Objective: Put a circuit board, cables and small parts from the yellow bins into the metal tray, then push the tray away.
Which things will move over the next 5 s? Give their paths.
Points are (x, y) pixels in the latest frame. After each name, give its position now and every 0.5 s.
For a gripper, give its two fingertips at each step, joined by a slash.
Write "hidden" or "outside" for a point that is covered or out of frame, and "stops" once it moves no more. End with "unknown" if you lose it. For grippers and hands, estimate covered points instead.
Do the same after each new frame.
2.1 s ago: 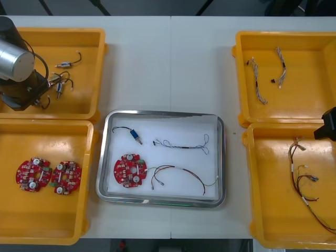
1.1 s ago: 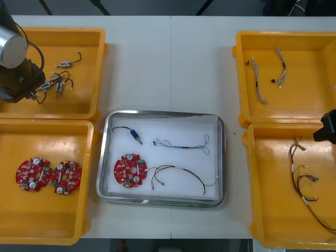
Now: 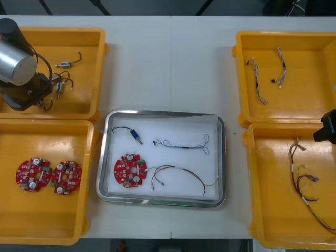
small solenoid with black wire: (40, 103) (40, 103) (41, 103) (42, 103) (42, 104) (42, 104) (30, 103) (24, 89) (40, 83) (64, 87) (98, 102)
left gripper: (40, 99)/(36, 104) (42, 98)/(34, 106) (43, 97)/(32, 108) (44, 96)/(32, 109) (43, 99)/(37, 106) (42, 100)/(37, 106) (30, 100)/(25, 106) (25, 86)/(19, 92) (40, 80)/(34, 87) (63, 83)/(57, 90) (97, 98)/(91, 104)

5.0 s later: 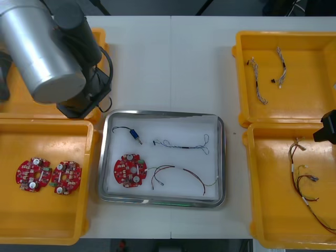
small solenoid with black wire: (98, 102) (123, 125) (130, 136) stops
left gripper: (97, 98)/(91, 104) (123, 122)/(117, 127) (131, 132)/(125, 137) (133, 133)/(127, 139) (135, 132)/(124, 141) (130, 131)/(117, 143) (97, 120)/(82, 136) (49, 104)/(35, 122) (26, 105)/(13, 124) (16, 111)/(4, 130) (15, 120)/(4, 139)
right gripper: (314, 138)/(323, 120) (314, 138)/(323, 120) (314, 138)/(323, 120) (314, 138)/(323, 120) (314, 138)/(323, 120) (314, 138)/(323, 120) (314, 138)/(323, 120) (314, 138)/(321, 120) (291, 139)/(298, 122) (255, 145)/(260, 128) (215, 163)/(220, 146)

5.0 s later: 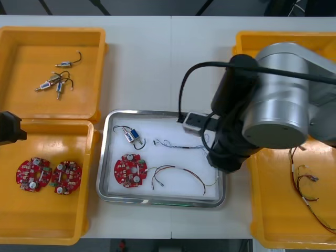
small solenoid with black wire: (132, 138) (132, 138) (132, 138) (133, 137) (134, 136) (135, 135) (137, 127) (142, 111) (143, 94) (139, 80) (138, 64)
metal tray: (162, 159) (162, 159) (162, 159) (162, 158) (163, 158) (163, 157) (166, 147) (171, 130) (170, 111) (166, 92) (167, 75)
right gripper: (215, 163)/(220, 146) (180, 180)/(182, 165) (170, 199)/(171, 186) (167, 204)/(168, 193) (167, 204)/(168, 195) (167, 202)/(168, 195) (170, 191)/(171, 186) (176, 172)/(177, 167) (175, 150)/(176, 145) (173, 131)/(173, 126) (173, 111)/(173, 106)

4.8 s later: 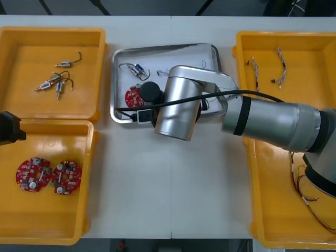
small solenoid with black wire: (137, 72) (139, 51) (144, 37) stops
metal tray: (167, 83) (167, 62) (171, 49) stops
right gripper: (173, 120)/(173, 115) (174, 97)/(174, 92) (175, 83)/(175, 78) (175, 85)/(176, 77) (174, 86)/(176, 75) (181, 89)/(184, 75) (211, 104)/(217, 88) (252, 119)/(261, 103) (292, 128)/(301, 111) (312, 132)/(321, 115) (316, 137)/(324, 120)

